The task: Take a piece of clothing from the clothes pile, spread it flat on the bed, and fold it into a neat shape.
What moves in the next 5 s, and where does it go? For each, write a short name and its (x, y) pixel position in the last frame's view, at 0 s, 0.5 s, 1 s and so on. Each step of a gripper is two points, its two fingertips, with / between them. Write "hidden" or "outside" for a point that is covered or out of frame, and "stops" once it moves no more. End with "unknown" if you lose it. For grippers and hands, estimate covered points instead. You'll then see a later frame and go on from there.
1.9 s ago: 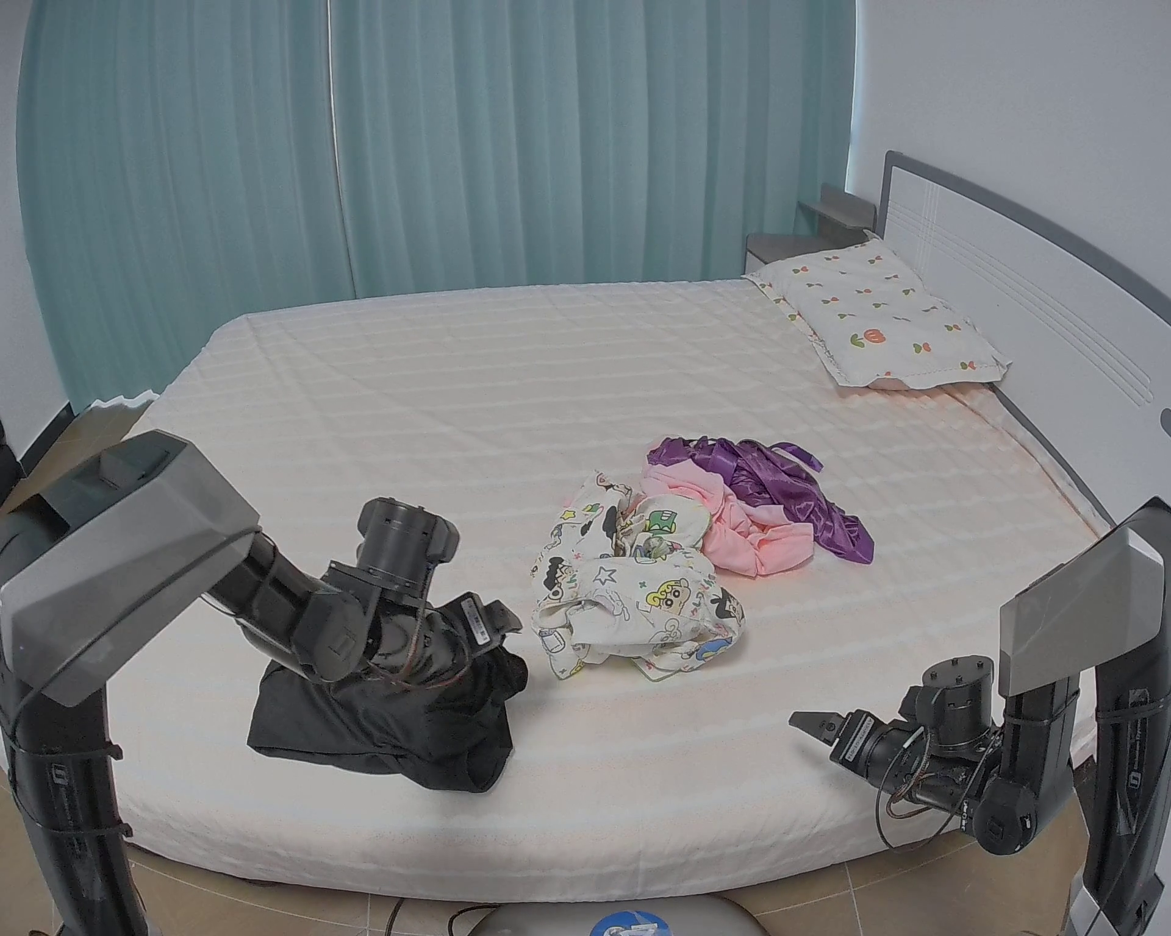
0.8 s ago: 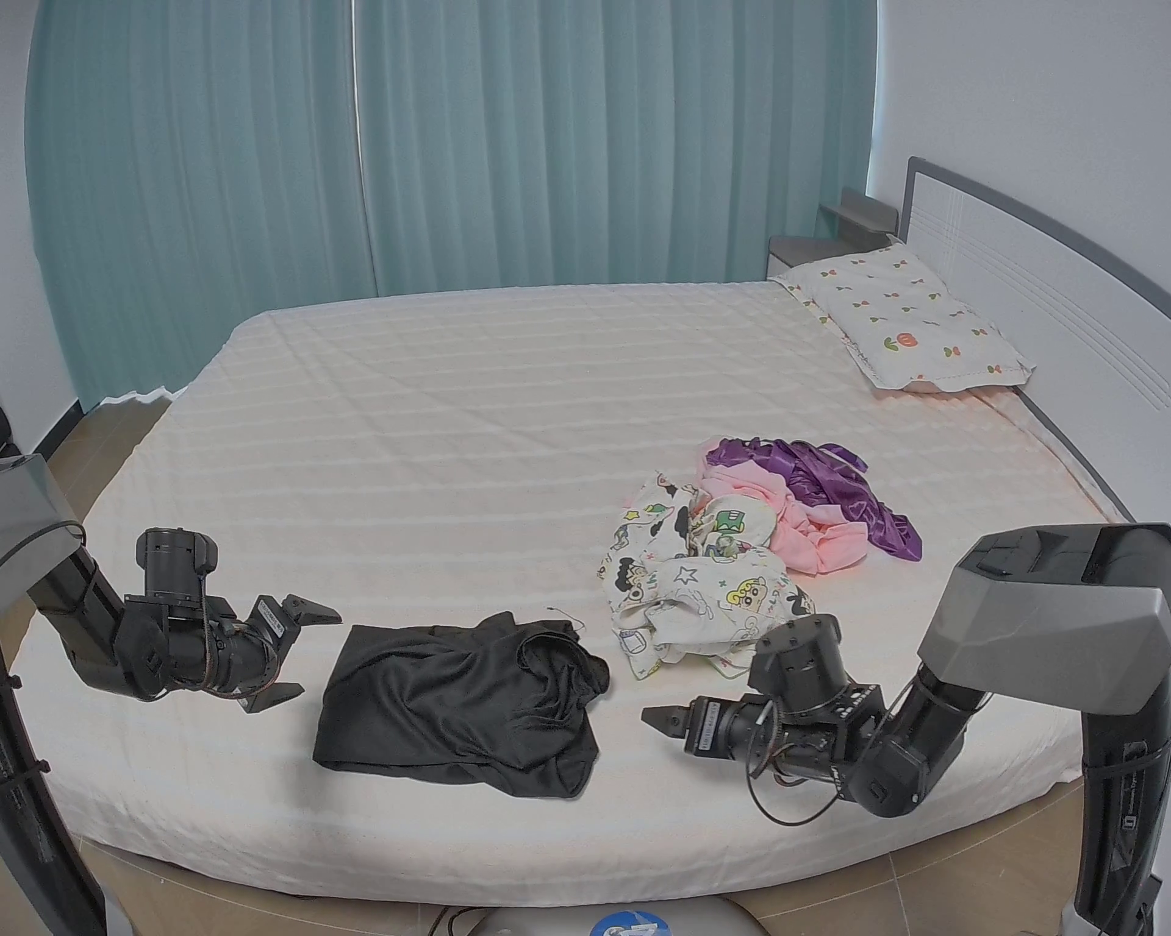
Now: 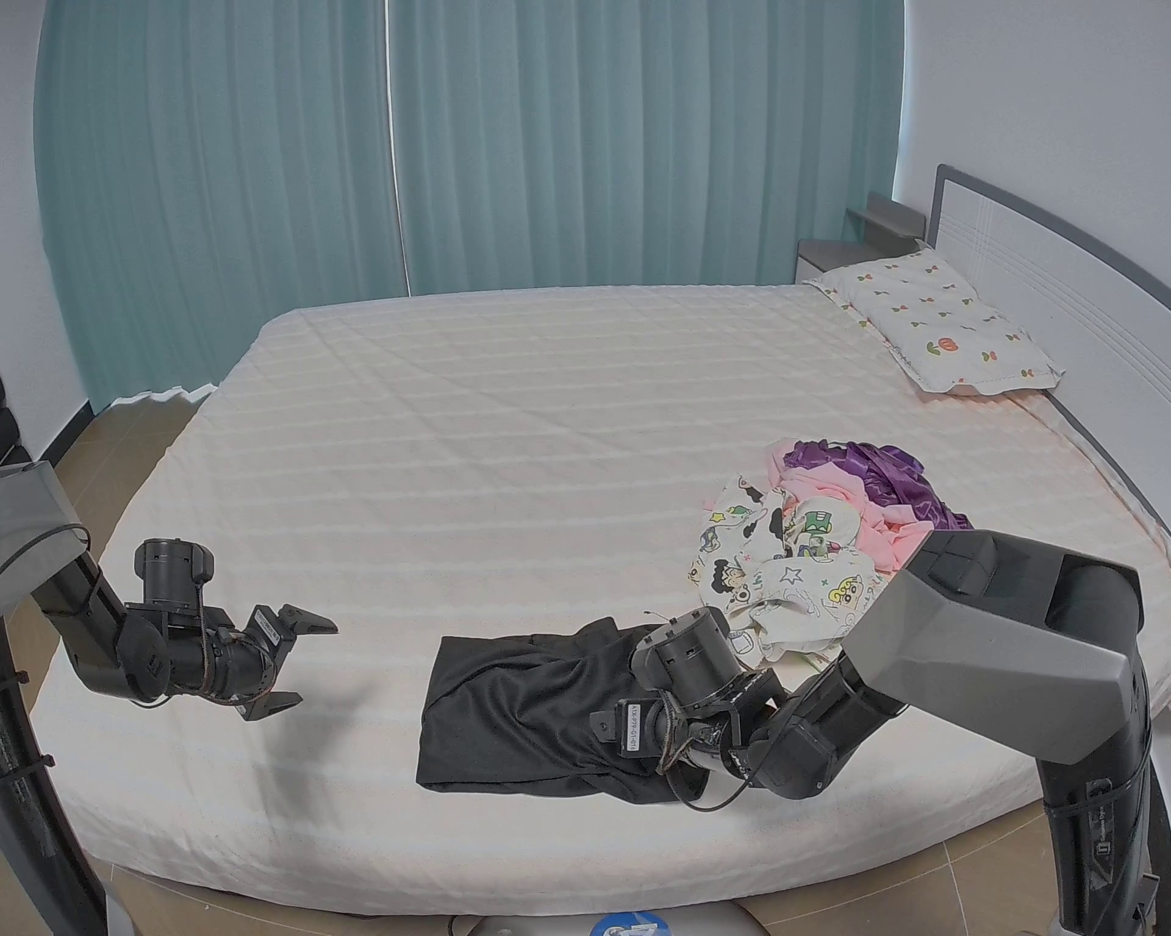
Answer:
robot's right gripper: (606, 709)/(694, 708) (638, 724)/(725, 714) (695, 752)/(782, 739) (693, 690)/(778, 693) (631, 612)/(707, 635) (661, 630)/(665, 632) (696, 608)/(699, 611) (681, 613)/(747, 645) (682, 694)/(749, 713) (714, 731)/(718, 732) (747, 749)/(751, 749)

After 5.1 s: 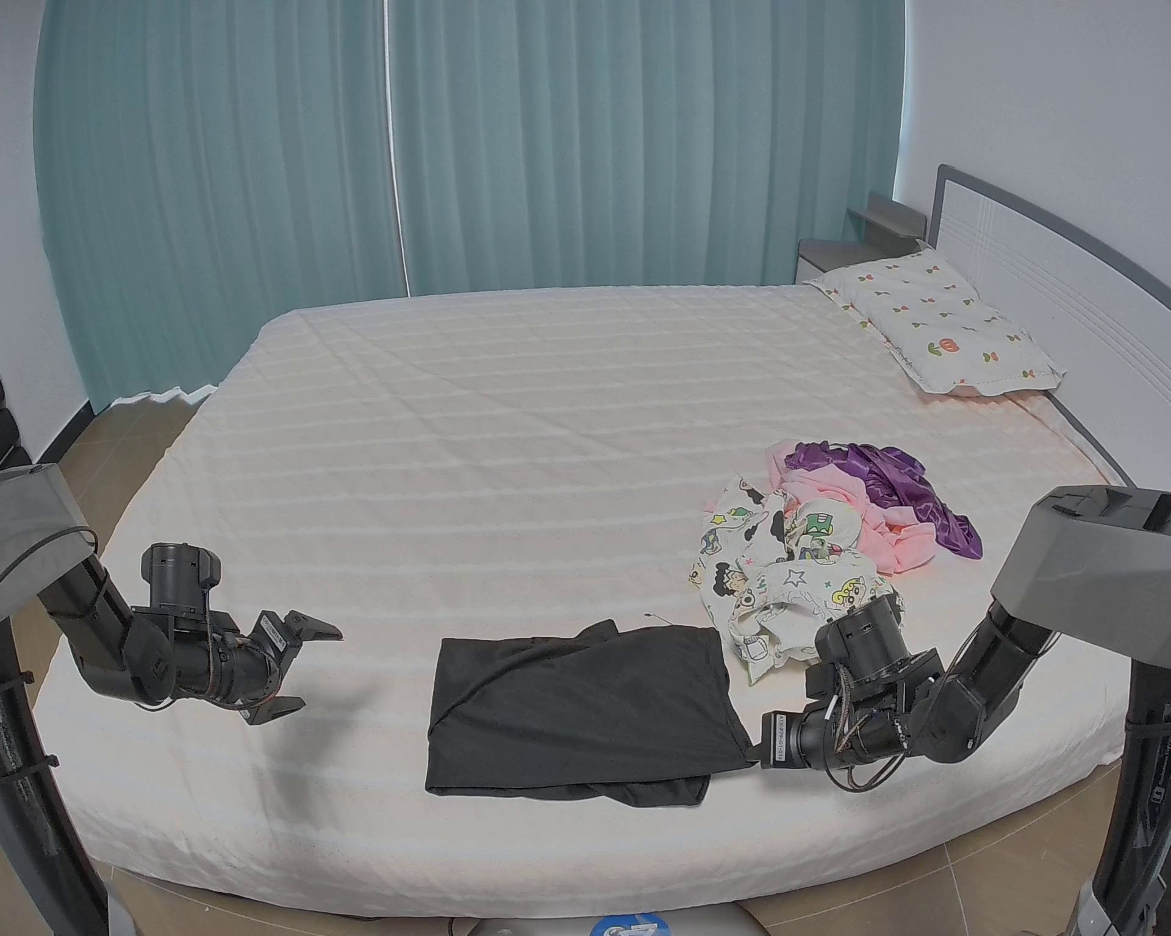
black garment: (585, 717) (585, 717) (585, 717) (585, 717) (587, 716) (590, 715) (591, 715) (591, 707) (590, 698) (589, 687) (589, 687)
robot's left gripper: (304, 700)/(340, 635) (304, 700)/(340, 635) (304, 700)/(340, 635) (303, 701)/(339, 636) (303, 702)/(339, 636) (303, 702)/(340, 636) (303, 701)/(340, 636) (306, 703)/(345, 639) (367, 690)/(425, 642) (425, 674)/(492, 651) (451, 691)/(516, 669)
robot's right gripper: (753, 750)/(757, 750) (720, 750)/(790, 750) (668, 636)/(739, 658) (666, 611)/(727, 641) (710, 616)/(713, 618) (726, 617)/(731, 620) (686, 594)/(748, 634) (731, 661)/(797, 691) (777, 670)/(828, 710) (774, 685)/(825, 724) (772, 687)/(823, 726)

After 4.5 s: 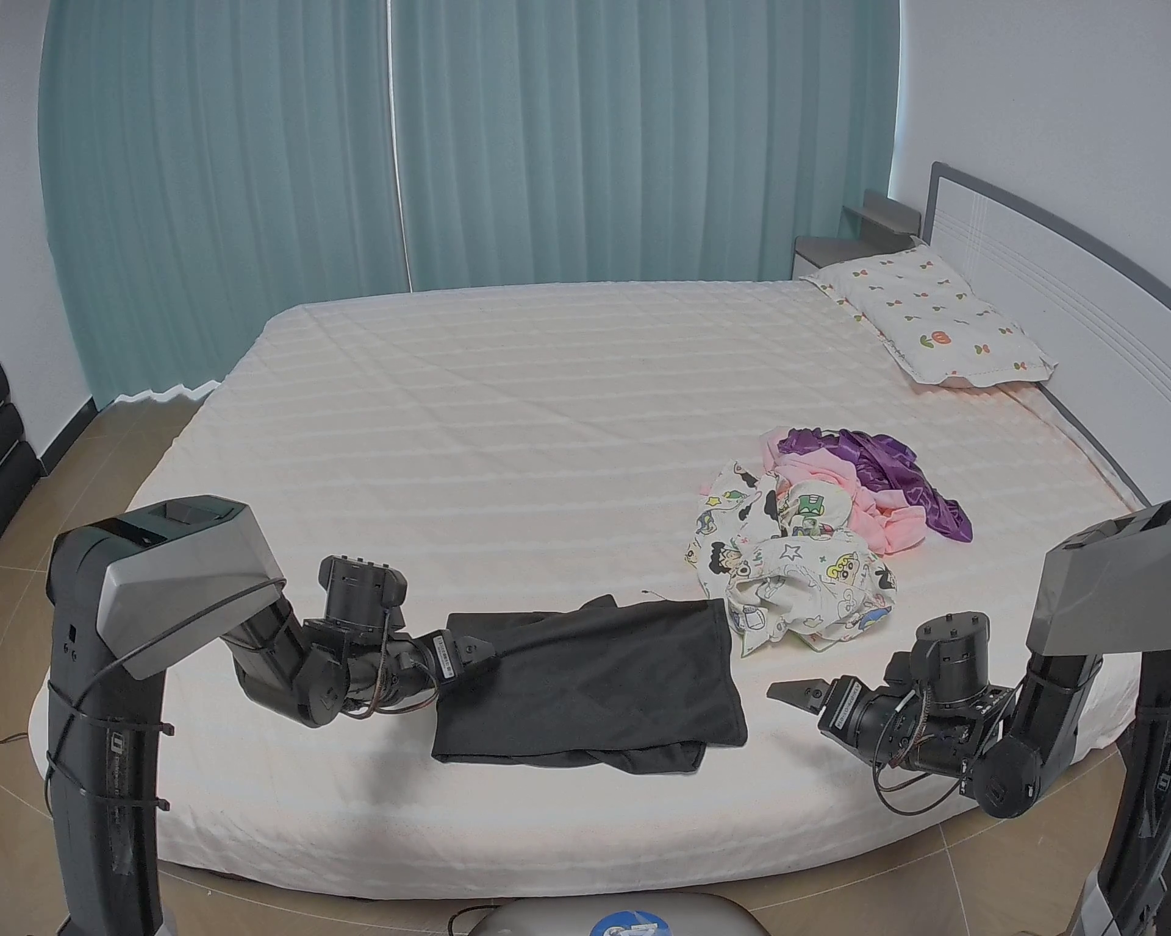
black garment: (589, 687) (589, 687) (589, 686) (582, 686) (564, 689) (532, 698) (516, 708) (517, 713) (527, 714) stops
robot's left gripper: (425, 674)/(492, 651) (451, 691)/(516, 669) (477, 683)/(485, 680) (465, 676)/(470, 675) (438, 671)/(443, 669) (403, 681)/(408, 679) (384, 690)/(389, 687) (368, 708)/(405, 690) (329, 713)/(373, 659) (307, 706)/(343, 644) (305, 708)/(340, 646)
robot's right gripper: (774, 685)/(825, 724) (772, 687)/(823, 726) (770, 690)/(820, 729) (771, 690)/(821, 729) (772, 690)/(822, 729) (772, 692)/(822, 731) (771, 692)/(821, 731) (765, 695)/(815, 733) (681, 709)/(741, 738) (593, 735)/(662, 753) (652, 763)/(657, 764)

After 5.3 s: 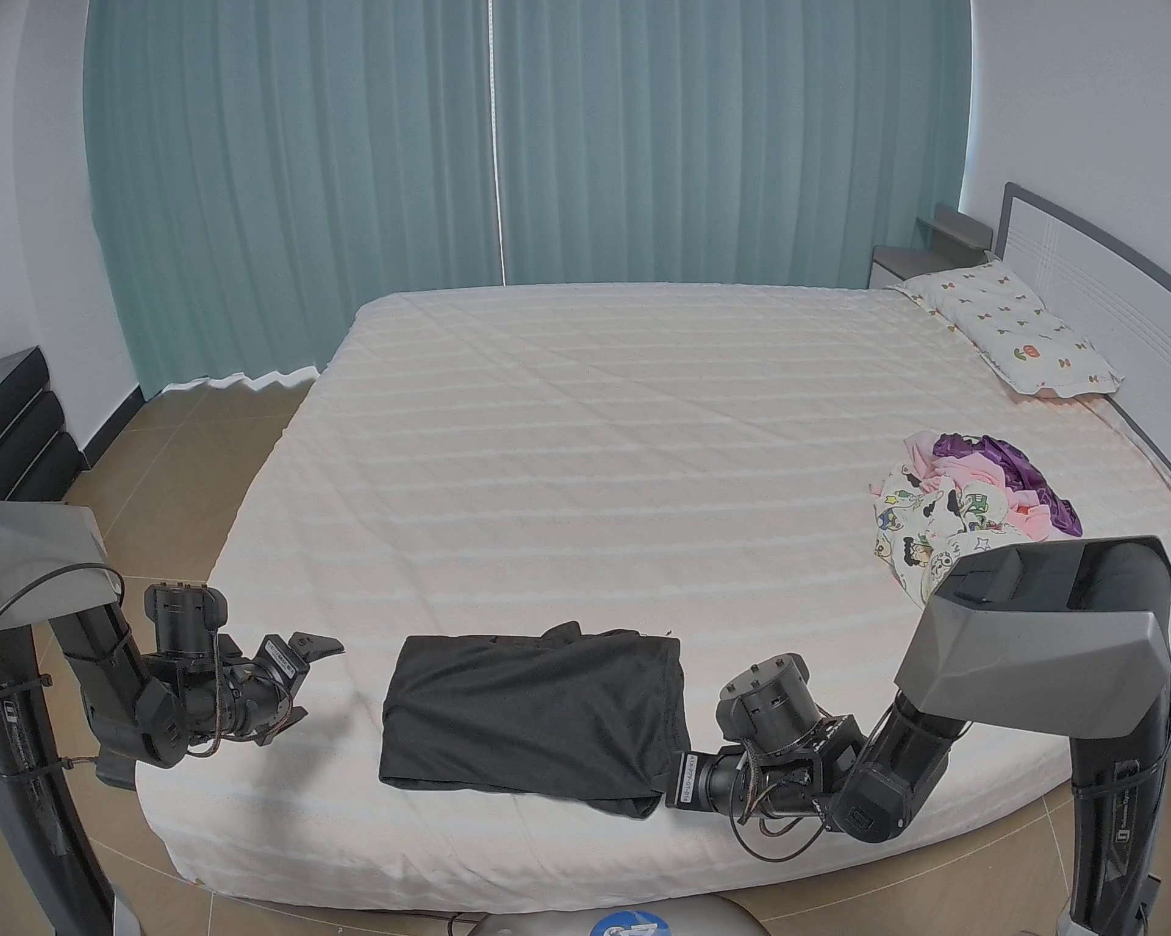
robot's left gripper: (305, 709)/(340, 647) (305, 709)/(340, 647) (305, 710)/(340, 648) (306, 712)/(341, 650) (305, 711)/(341, 650) (305, 712)/(340, 650) (305, 712)/(340, 650) (303, 705)/(338, 643) (279, 647)/(319, 590) (210, 648)/(250, 616) (167, 778)/(205, 810)
robot's right gripper: (653, 778)/(681, 782) (641, 688)/(715, 710) (634, 611)/(701, 642) (628, 615)/(690, 644) (667, 626)/(670, 627) (690, 628)/(693, 629) (700, 632)/(704, 634) (711, 591)/(775, 630) (836, 546)/(902, 590) (1035, 589)/(1086, 605) (1100, 707)/(1147, 691)

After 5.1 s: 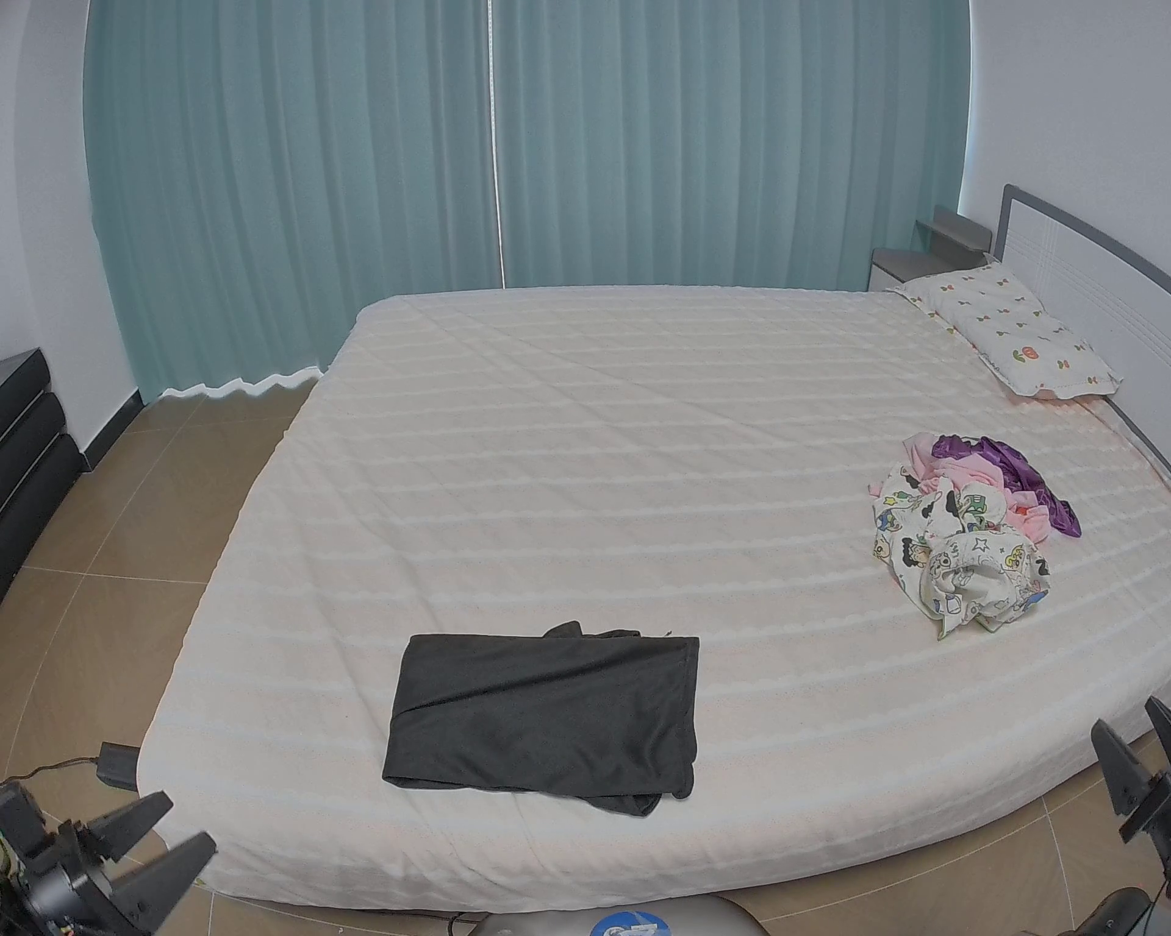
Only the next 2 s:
robot's left gripper: (166, 806)/(209, 852) (96, 791)/(172, 862) (53, 769)/(137, 824) (59, 780)/(144, 829) (62, 781)/(147, 832)
robot's right gripper: (1102, 731)/(1152, 707) (1111, 765)/outside (1108, 775)/outside (1089, 799)/(1155, 750) (1090, 799)/(1155, 750)

